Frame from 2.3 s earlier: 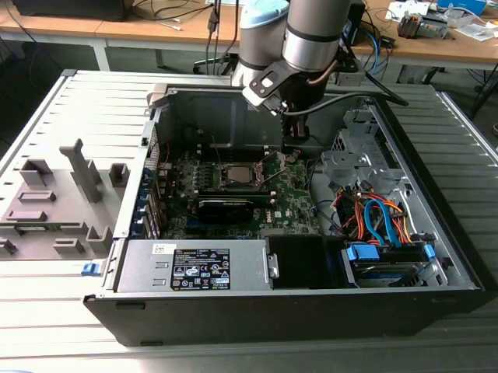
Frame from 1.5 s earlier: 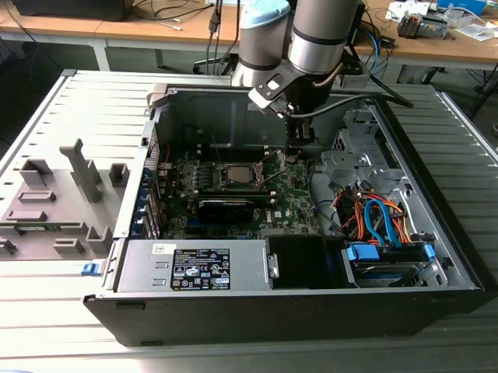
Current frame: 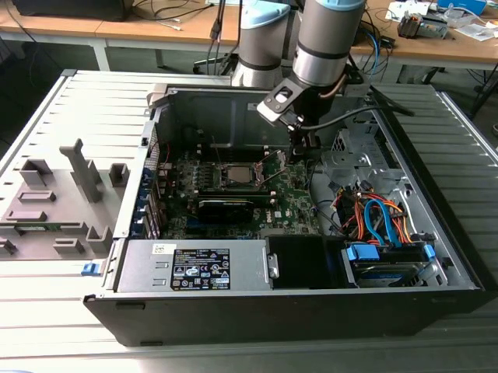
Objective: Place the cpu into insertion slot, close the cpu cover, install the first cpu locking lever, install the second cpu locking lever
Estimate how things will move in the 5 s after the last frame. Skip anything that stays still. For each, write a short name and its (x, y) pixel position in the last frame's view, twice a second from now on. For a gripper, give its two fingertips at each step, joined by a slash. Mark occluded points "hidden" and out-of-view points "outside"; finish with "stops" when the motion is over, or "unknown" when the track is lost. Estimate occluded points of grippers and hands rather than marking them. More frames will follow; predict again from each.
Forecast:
gripper: (294, 160)/(294, 160) (293, 161)/(293, 160) (292, 161)/(292, 161) (291, 162)/(291, 161) (291, 161)/(291, 161) (290, 161)/(290, 161) (290, 161)/(289, 161) (288, 161)/(288, 161) (287, 161)/(287, 161) (284, 161)/(284, 160) (282, 161)/(282, 160)

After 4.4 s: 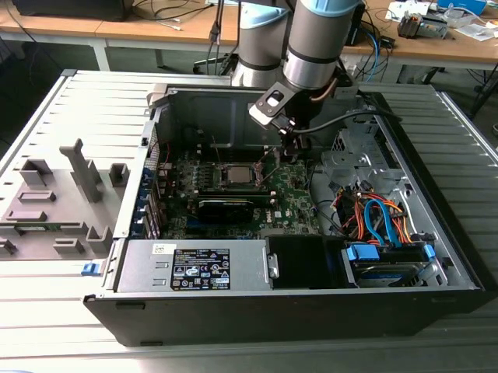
gripper: (285, 161)/(285, 160) (283, 161)/(283, 160) (281, 161)/(281, 160) (280, 161)/(280, 160) (279, 161)/(279, 160) (278, 161)/(278, 160) (277, 161)/(277, 160) (275, 161)/(275, 160) (274, 161)/(274, 160) stops

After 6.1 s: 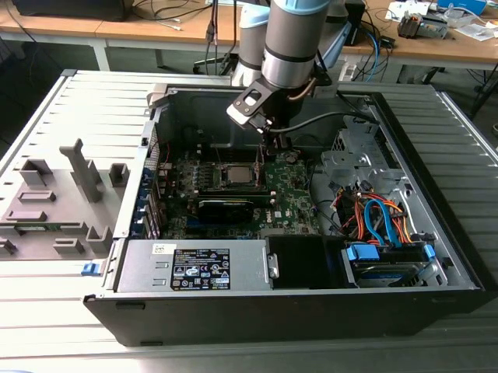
metal CPU socket cover: (260, 162) (258, 162) (253, 165) (242, 173) stops
gripper: (268, 160)/(268, 160) (267, 160)/(267, 160) (266, 160)/(266, 160) (264, 160)/(264, 160) (263, 161)/(263, 161) (261, 162)/(261, 161) (261, 162)/(261, 162) (261, 162)/(260, 162) (258, 162)/(258, 162) stops

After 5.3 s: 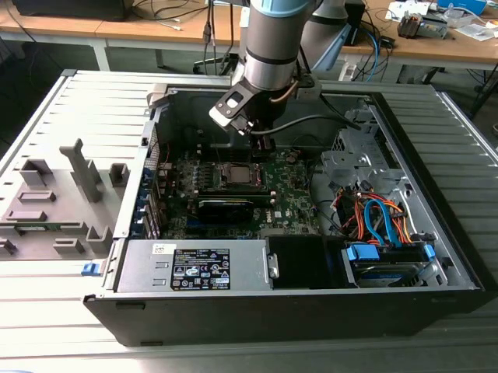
gripper: (255, 162)/(255, 162) (253, 162)/(253, 162) (252, 162)/(252, 162) (251, 162)/(251, 162) (250, 162)/(250, 162) (249, 163)/(249, 162) (249, 163)/(249, 163) (248, 163)/(248, 163) stops

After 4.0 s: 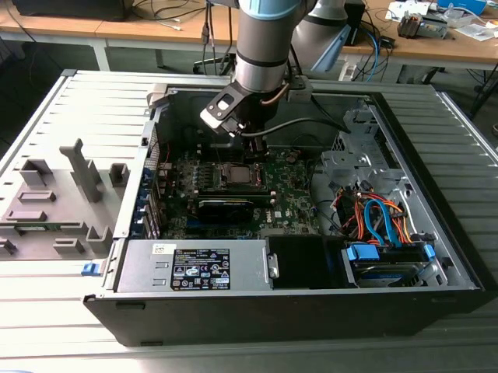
gripper: (248, 163)/(248, 163) (247, 164)/(247, 164) (245, 165)/(245, 165) (243, 167)/(243, 167) (242, 168)/(242, 168) (241, 170)/(241, 170) (240, 171)/(240, 171) stops

